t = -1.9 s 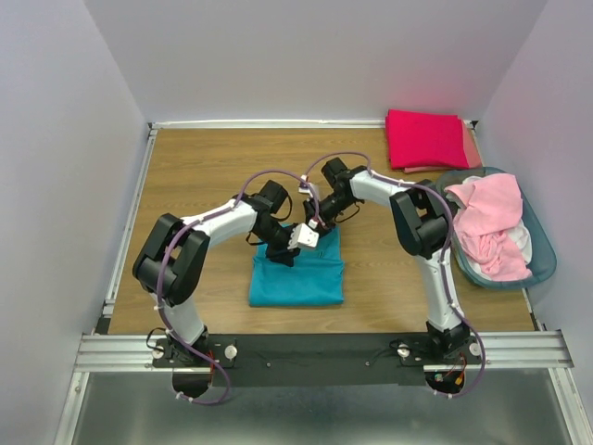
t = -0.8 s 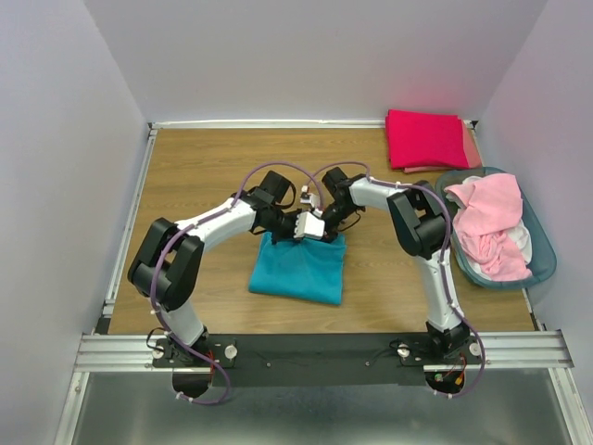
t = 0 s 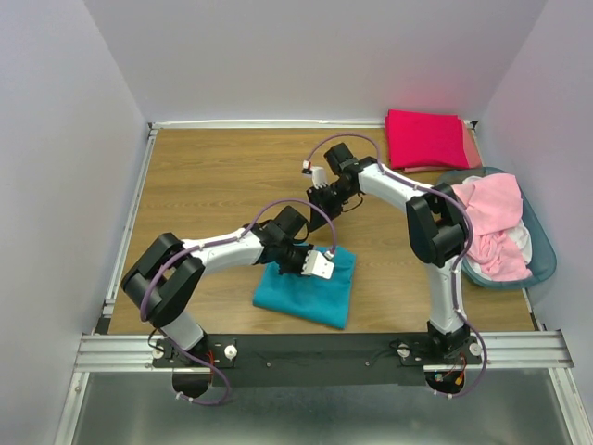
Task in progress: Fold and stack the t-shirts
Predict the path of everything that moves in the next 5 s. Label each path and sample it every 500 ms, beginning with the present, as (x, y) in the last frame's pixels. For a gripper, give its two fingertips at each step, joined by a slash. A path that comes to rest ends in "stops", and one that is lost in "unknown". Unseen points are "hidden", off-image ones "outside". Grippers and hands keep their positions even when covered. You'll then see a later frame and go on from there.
teal t-shirt: (306, 286) (304, 286) (303, 286) (303, 280) (303, 278) (307, 280) (316, 270) stops
robot's left gripper: (307, 272)/(307, 272) (304, 276)/(304, 276) (305, 262)/(305, 262) (304, 240)/(304, 240) (308, 236)/(308, 236) (309, 231)/(308, 241) (299, 237)/(299, 251) (300, 243)/(302, 252) stops
robot's right gripper: (310, 230)/(312, 229) (309, 254)/(310, 253) (308, 258)/(309, 258) (309, 263)/(309, 263) (309, 263)/(309, 263) (316, 257)/(320, 255) (343, 235)/(353, 231) (353, 235)/(362, 231) (354, 246)/(361, 242) (357, 251)/(360, 250) (363, 250)/(363, 250)

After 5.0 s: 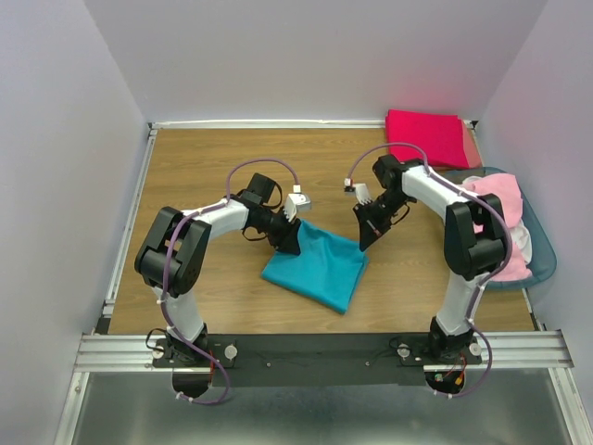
teal t-shirt: (317, 266) (321, 263) (321, 254) (321, 254) (318, 254) (310, 250) (312, 244) (312, 242) (307, 235) (310, 224) (310, 223)
robot's left gripper: (297, 246)/(300, 252) (294, 242)/(298, 248) (281, 210)/(288, 218) (283, 212)/(290, 220) (287, 222)/(289, 224) (276, 214)/(276, 214) (274, 211)/(277, 213) (288, 197)/(298, 207) (292, 215)/(300, 219) (284, 205)/(293, 210) (296, 246)/(304, 246)
robot's right gripper: (361, 249)/(361, 249) (368, 254)/(368, 254) (361, 233)/(361, 233) (360, 233)/(360, 233) (359, 233)/(359, 233) (358, 236)/(358, 236) (349, 217)/(352, 216) (326, 191)/(342, 193) (320, 210)/(331, 218) (319, 195)/(331, 202) (318, 236)/(329, 249)

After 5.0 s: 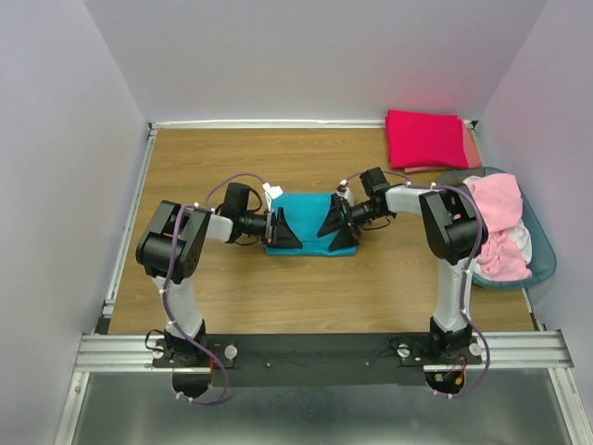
teal t-shirt: (310, 223) (309, 221) (311, 220) (315, 217) (318, 216) (322, 215) (316, 213) (310, 211) stops
robot's left gripper: (295, 245)/(303, 245) (298, 235)/(305, 242) (299, 255)/(306, 256) (286, 246)/(291, 248) (319, 240)/(325, 249) (325, 242)/(334, 243) (313, 238)/(323, 237) (312, 167)/(325, 187) (342, 223)/(343, 234) (352, 236)/(351, 245) (352, 232)/(351, 240)
robot's right gripper: (319, 235)/(329, 248) (322, 220)/(331, 230) (309, 243)/(320, 255) (323, 240)/(330, 252) (328, 220)/(335, 228) (338, 226)/(347, 237) (335, 230)/(345, 243) (340, 204)/(354, 208) (357, 205)/(378, 212) stops

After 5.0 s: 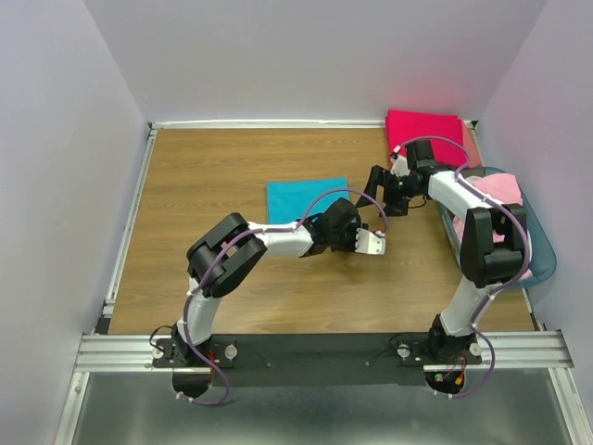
teal t-shirt: (310, 211) (309, 210) (311, 210) (314, 212) (315, 212) (342, 180) (371, 149) (392, 134) (407, 131) (412, 130) (417, 130)
robot's left gripper: (352, 232)/(352, 241) (350, 234)/(350, 234) (353, 227)/(353, 227) (357, 221)/(357, 221) (357, 220)/(357, 220) (330, 185)/(338, 212) (306, 203)/(315, 230) (302, 207)/(312, 234) stops
robot's right gripper: (358, 205)/(379, 214) (354, 210)/(373, 221) (346, 208)/(360, 222) (340, 203)/(347, 214) (339, 200)/(341, 203) (347, 168)/(347, 168) (388, 129)/(388, 129) (401, 110)/(401, 110) (421, 110)/(421, 110) (433, 100)/(433, 100) (433, 109)/(433, 109)

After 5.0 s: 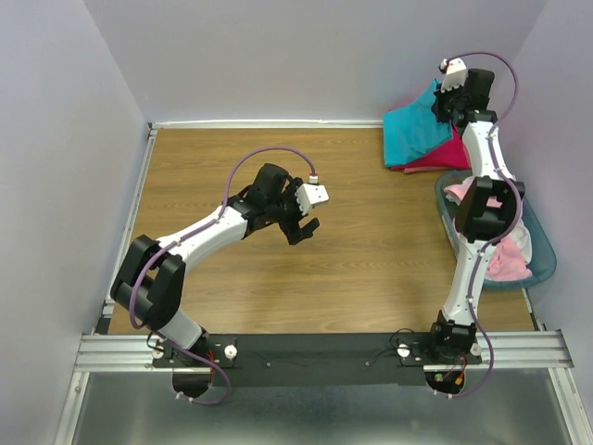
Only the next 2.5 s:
robot's left gripper: (302, 208)/(313, 235) (302, 210)/(312, 236) (303, 212)/(313, 238) (303, 214)/(313, 240) (300, 209)/(312, 234) (251, 167)/(272, 187)
robot's right gripper: (433, 109)/(433, 109) (440, 116)/(440, 116) (444, 122)/(444, 122) (443, 126)/(446, 125) (445, 119)/(471, 110) (454, 86)/(485, 81)

